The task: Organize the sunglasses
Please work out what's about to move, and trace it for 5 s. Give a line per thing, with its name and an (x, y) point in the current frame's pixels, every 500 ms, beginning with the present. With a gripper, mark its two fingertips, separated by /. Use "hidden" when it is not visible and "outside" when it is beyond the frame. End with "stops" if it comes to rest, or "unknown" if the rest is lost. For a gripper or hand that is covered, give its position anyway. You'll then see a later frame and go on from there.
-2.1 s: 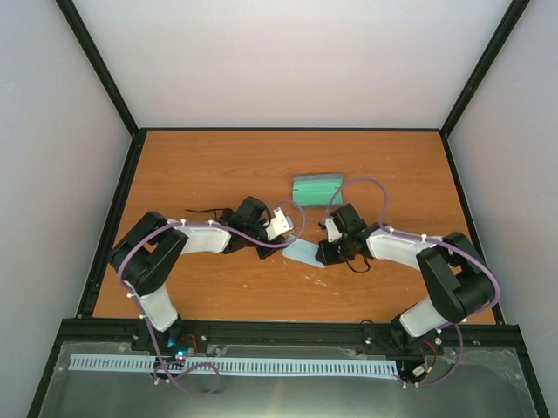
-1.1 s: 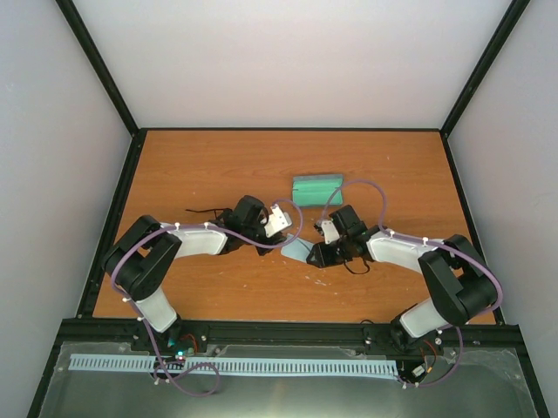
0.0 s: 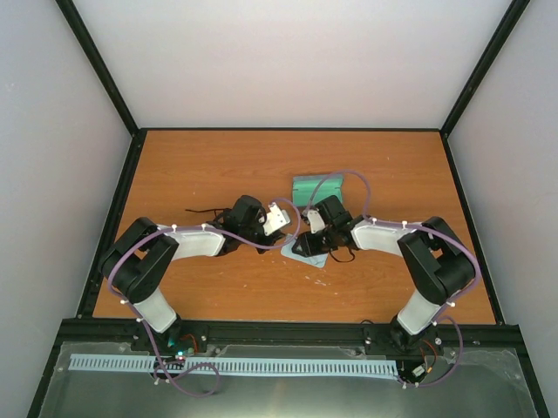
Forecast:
robot's left gripper: (281, 229)/(283, 235) (279, 228)/(283, 233) (277, 221)/(279, 224) (280, 225)/(281, 230) (282, 233)/(281, 240) (285, 241)/(282, 248) (288, 237)/(286, 244) (287, 243)/(287, 244) (283, 248)/(282, 249) (283, 245)/(281, 254) (284, 251)/(283, 253)
robot's right gripper: (293, 250)/(301, 249) (296, 246)/(306, 244) (325, 246)/(337, 246) (325, 249)/(335, 250) (324, 248)/(325, 248) (324, 248)/(325, 248) (323, 247)/(324, 248) (323, 248)/(324, 248) (321, 247)/(322, 247) stops

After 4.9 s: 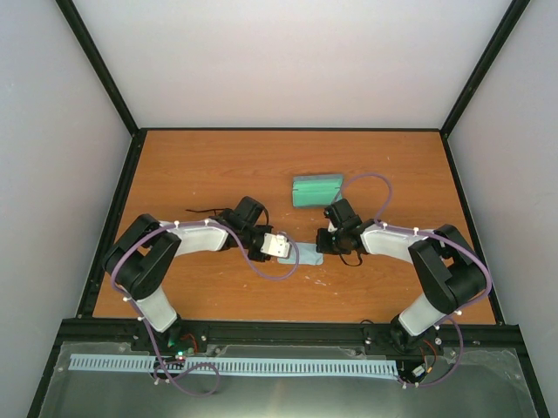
robot's left gripper: (284, 251)/(283, 253) (281, 251)/(279, 258) (280, 254)/(280, 255) (279, 256)/(279, 256) (277, 263)/(277, 263) (278, 258)/(275, 271) (276, 213)/(278, 223) (271, 220)/(274, 228) (278, 239)/(280, 249) (272, 242)/(275, 252) (273, 247)/(274, 253)

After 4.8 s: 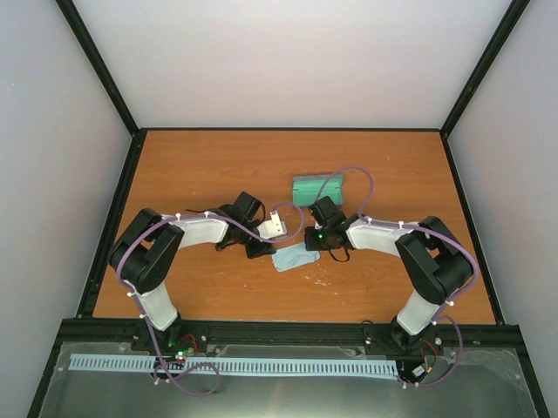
light blue cleaning cloth: (296, 257) (296, 256) (298, 256) (303, 251) (309, 241) (313, 222) (313, 206) (314, 201) stops
robot's left gripper: (273, 244)/(275, 253) (275, 253)/(275, 254) (277, 253)/(277, 253) (283, 242)/(283, 242) (290, 231)/(290, 231) (294, 216)/(294, 216) (295, 195)/(295, 195) (297, 189)/(297, 189) (299, 191)/(299, 191) (298, 189)/(298, 190) (292, 187)/(297, 199)
robot's right gripper: (311, 243)/(311, 243) (311, 243)/(311, 243) (314, 242)/(314, 242) (322, 242)/(322, 242) (329, 233)/(329, 233) (333, 208)/(333, 208) (332, 196)/(332, 196) (333, 192)/(333, 192) (335, 188)/(335, 188) (333, 193)/(333, 193) (329, 192)/(338, 192)

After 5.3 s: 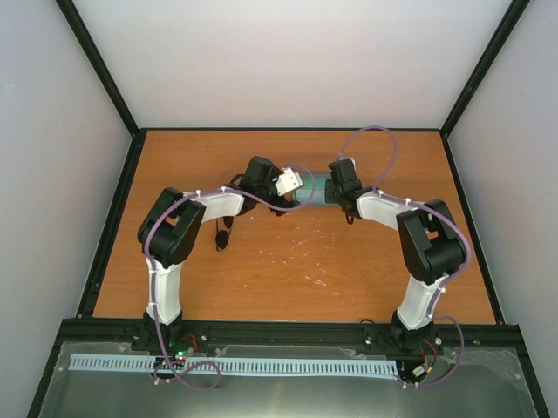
dark sunglasses: (220, 226) (220, 226) (220, 226) (220, 226) (222, 226) (223, 227) (226, 220) (245, 225) (297, 217) (316, 218) (339, 221)
robot's left gripper: (287, 179)/(297, 203) (255, 156)/(269, 176) (165, 159)/(174, 166) (152, 163)/(161, 170) (152, 165)/(161, 172) (154, 170)/(163, 176) (156, 172)/(165, 178) (164, 170)/(172, 175) (206, 162)/(212, 168) (232, 156)/(237, 160) (278, 157)/(281, 161)
robot's right gripper: (330, 187)/(345, 187) (308, 181)/(325, 180) (238, 219)/(255, 215) (218, 218)/(238, 216) (215, 230)/(234, 227) (228, 224)/(237, 223) (233, 220)/(238, 220) (246, 226)/(246, 226) (287, 208)/(287, 209) (316, 204)/(316, 204) (355, 202)/(355, 202)

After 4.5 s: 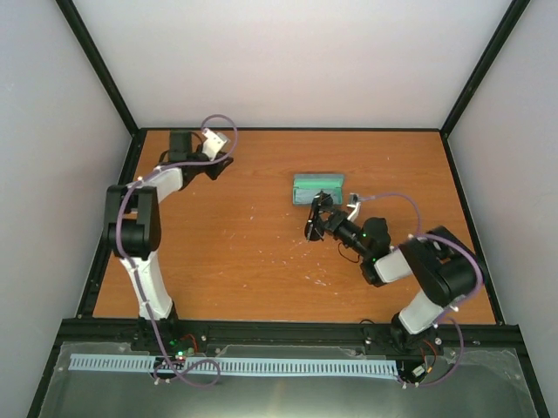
dark sunglasses: (315, 218) (338, 221) (357, 223) (351, 215) (338, 199) (330, 191) (326, 189) (323, 191) stops
robot's left gripper: (229, 156)/(233, 160) (275, 157)/(278, 161) (295, 168)/(299, 174) (299, 185)/(302, 190) (303, 182)/(306, 187) (303, 188)/(307, 193) stops
robot's right gripper: (313, 206)/(313, 206) (353, 201)/(353, 201) (358, 212)/(358, 213) (352, 207)/(352, 207) (338, 191)/(338, 191) (330, 184)/(330, 185) (324, 183)/(324, 183) (322, 186)/(322, 187) (320, 185)/(321, 187) (322, 186)/(325, 189) (328, 182)/(334, 186)

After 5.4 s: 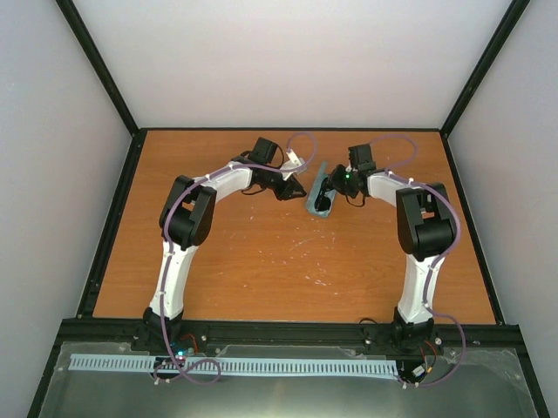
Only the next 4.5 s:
robot's left gripper: (303, 191)/(306, 196) (303, 191)/(305, 196) (302, 188)/(304, 192) (305, 182)/(307, 186) (310, 183)/(312, 187) (314, 187)/(317, 190) (315, 187)/(317, 191) (314, 196)/(318, 204) (256, 144)/(275, 165) (206, 184)/(232, 199)
robot's right gripper: (330, 183)/(331, 184) (321, 186)/(322, 187) (336, 164)/(336, 164) (335, 195)/(335, 195) (332, 196)/(332, 196) (331, 196)/(331, 196) (330, 196)/(330, 196) (329, 196)/(330, 197) (355, 185)/(375, 191) (370, 213)/(393, 219)

